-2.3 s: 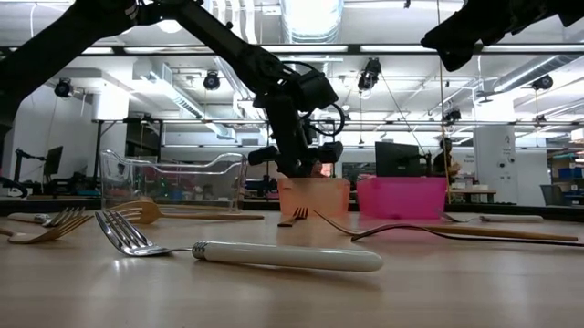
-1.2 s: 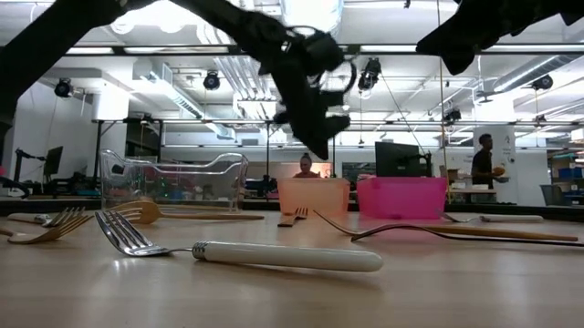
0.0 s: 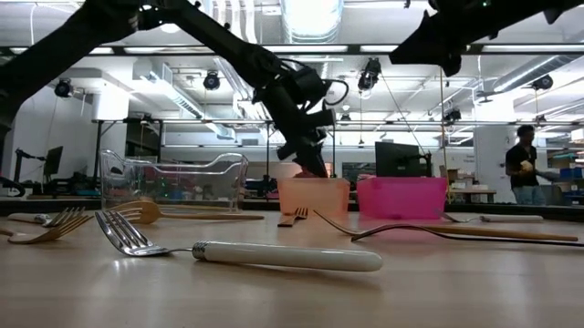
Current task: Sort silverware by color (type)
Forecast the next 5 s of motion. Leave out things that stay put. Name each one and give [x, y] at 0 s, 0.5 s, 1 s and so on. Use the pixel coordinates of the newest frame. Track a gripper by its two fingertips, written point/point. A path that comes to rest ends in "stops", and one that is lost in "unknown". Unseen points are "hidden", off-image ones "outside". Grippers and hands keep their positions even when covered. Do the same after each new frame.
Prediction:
robot's left gripper: [325, 176]/[325, 176] [326, 180]/[326, 180] [328, 177]/[328, 177] [326, 173]/[328, 174] [315, 120]/[316, 120] [285, 100]/[285, 98] [258, 86]/[257, 84] [233, 86]/[233, 83] [225, 68]/[224, 64] [224, 71]/[223, 67] [224, 73]/[223, 69]
robot's right gripper: [388, 61]/[389, 63] [381, 69]/[382, 70] [382, 76]/[384, 77] [380, 79]/[381, 80] [369, 68]/[371, 71] [358, 81]/[359, 84] [367, 110]/[369, 113] [395, 133]/[396, 137] [431, 183]/[430, 185] [425, 196]/[421, 197] [439, 244]/[430, 238]

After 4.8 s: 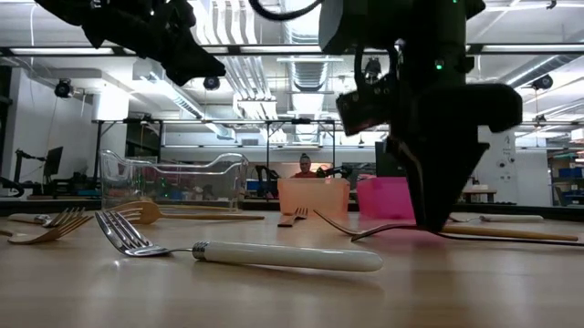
gold metal fork: [445, 230] [447, 230] [425, 211] [342, 145] [257, 93] [227, 100] [200, 111] [190, 140] [192, 144] [196, 147] [198, 148]
robot's left gripper: [224, 73]/[223, 69] [224, 73]/[223, 69] [225, 71]/[224, 68] [228, 53]/[228, 51] [214, 43]/[215, 43] [201, 45]/[203, 45] [186, 39]/[189, 39] [190, 47]/[193, 47] [192, 77]/[194, 76] [173, 91]/[180, 84] [173, 109]/[183, 99]
robot's right gripper: [437, 225]/[426, 222] [432, 242]/[428, 240] [419, 225]/[419, 224] [339, 139]/[339, 140] [243, 79]/[243, 80] [214, 65]/[214, 65] [199, 112]/[199, 112] [190, 138]/[190, 138] [193, 143]/[193, 143] [198, 146]/[198, 146] [201, 147]/[201, 147]

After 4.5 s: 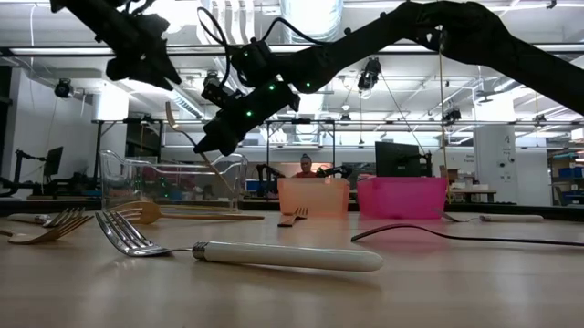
gold metal fork: [196, 147] [198, 148] [199, 149] [199, 149] [202, 150] [201, 151] [193, 156] [186, 160] [182, 163] [178, 167] [184, 205]
robot's left gripper: [173, 91]/[180, 84] [173, 109]/[183, 99] [169, 119]/[178, 112] [172, 121]/[176, 118] [173, 121]/[173, 121] [169, 124]/[169, 124] [161, 128]/[161, 128] [161, 129]/[161, 129] [156, 130]/[161, 129] [152, 131]/[162, 128] [153, 118]/[163, 114]
robot's right gripper: [198, 146]/[198, 146] [201, 147]/[201, 147] [200, 147]/[200, 147] [200, 146]/[200, 146] [199, 145]/[200, 145] [197, 143]/[203, 140] [207, 119]/[212, 119] [231, 101]/[234, 102] [254, 83]/[256, 84] [291, 62]/[293, 63] [320, 72]/[321, 75]

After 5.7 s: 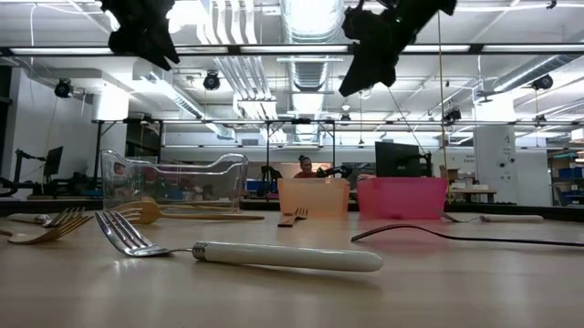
robot's left gripper: [171, 70]/[178, 64] [191, 95]/[193, 89] [192, 132]/[187, 131] [190, 165]/[184, 165] [189, 188]/[182, 189] [190, 198]/[183, 199] [192, 201]/[186, 201] [186, 205]/[183, 205] [182, 203]/[181, 203] [182, 194]/[182, 194] [185, 192]/[185, 192]

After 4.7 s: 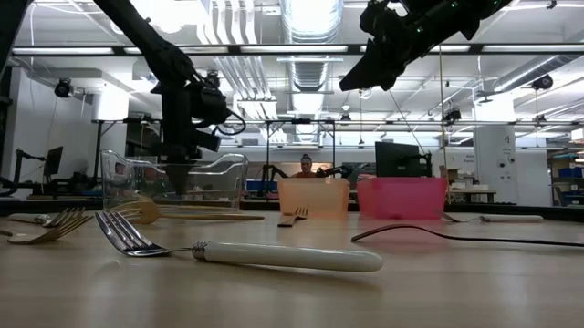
robot's left gripper: [181, 193]/[181, 193] [185, 192]/[185, 192] [185, 192]/[184, 192] [172, 193]/[171, 193] [170, 193]/[170, 193] [171, 196]/[170, 195] [180, 199]/[178, 197] [179, 205]/[178, 204] [173, 210]/[171, 210] [172, 210]/[172, 210] [178, 202]/[178, 202]

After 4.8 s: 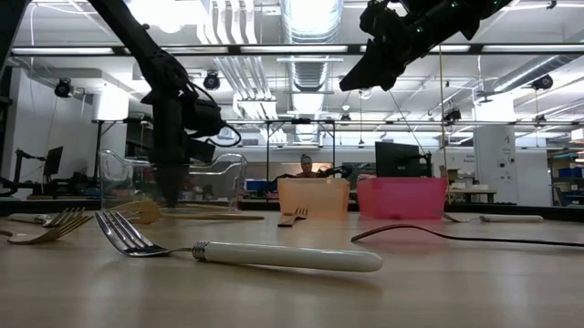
gold metal fork: [181, 205] [182, 201] [184, 192] [187, 194] [187, 203] stops
robot's left gripper: [173, 207]/[173, 207] [174, 200]/[174, 200] [183, 195]/[183, 195] [187, 193]/[186, 194] [186, 193]/[185, 196] [200, 171]/[199, 173] [227, 118]/[227, 117] [239, 108]/[238, 107] [243, 104]/[242, 104] [244, 103]/[243, 103] [250, 97]/[249, 97]
robot's right gripper: [340, 86]/[340, 88] [340, 86]/[340, 88] [340, 87]/[340, 89] [340, 87]/[341, 89] [340, 87]/[341, 89] [340, 87]/[341, 89] [339, 84]/[340, 88] [378, 135]/[380, 139] [485, 167]/[483, 168] [478, 191]/[474, 190] [483, 205]/[479, 204]

